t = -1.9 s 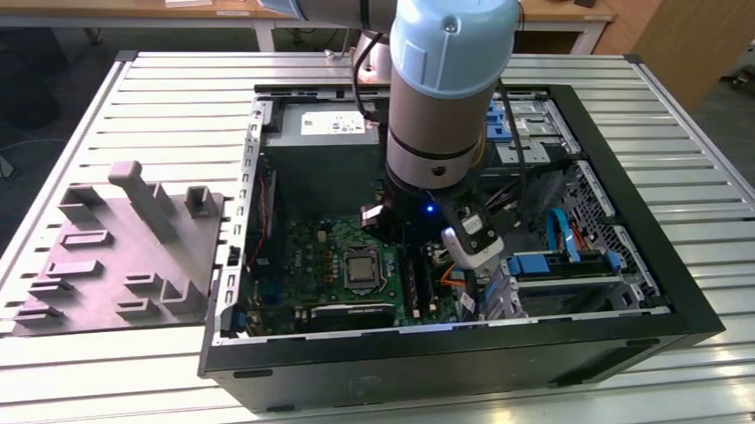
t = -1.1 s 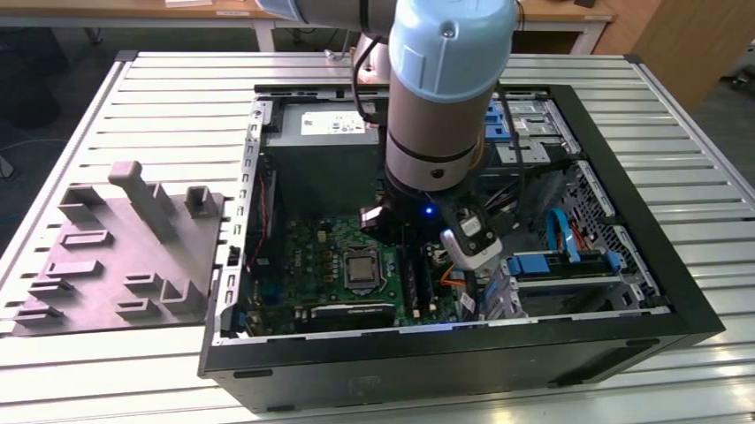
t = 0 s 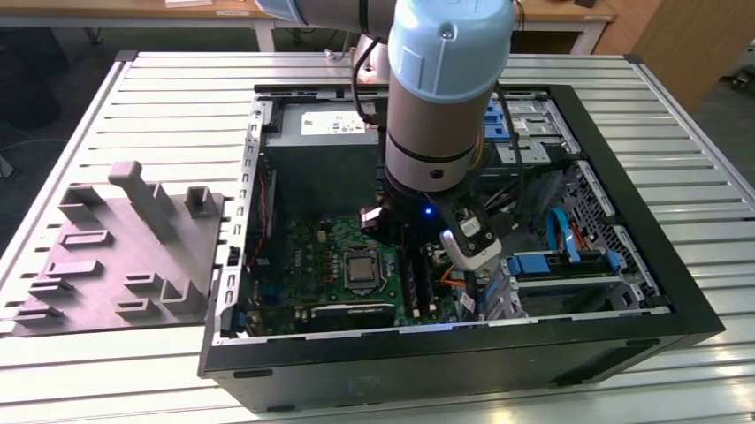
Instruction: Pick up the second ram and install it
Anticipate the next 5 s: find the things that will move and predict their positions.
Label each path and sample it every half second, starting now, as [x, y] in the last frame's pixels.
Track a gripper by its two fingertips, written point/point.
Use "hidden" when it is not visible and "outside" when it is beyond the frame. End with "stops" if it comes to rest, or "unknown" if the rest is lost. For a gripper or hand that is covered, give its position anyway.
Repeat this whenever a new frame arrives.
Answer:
gripper: [414, 260]/[413, 260] [414, 260]/[413, 260] [417, 259]/[410, 259] [418, 252]/[412, 253] [420, 246]/[413, 246] stops

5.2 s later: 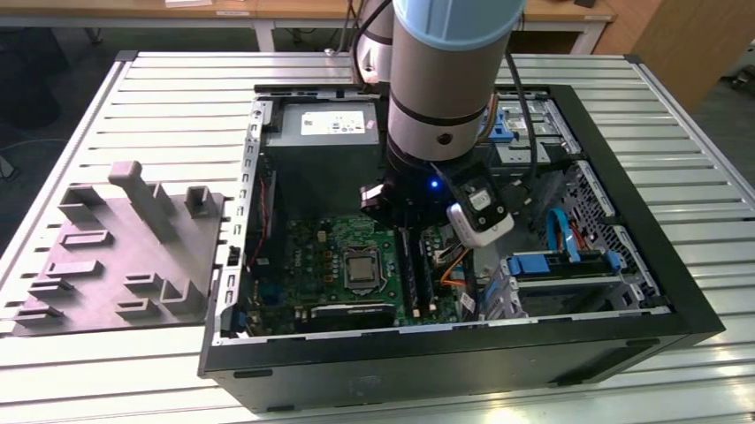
gripper: [416, 243]/[416, 243] [416, 243]/[416, 243] [416, 239]/[415, 239] [415, 236]/[415, 236] [414, 231]/[414, 231] [413, 225]/[413, 225] stops

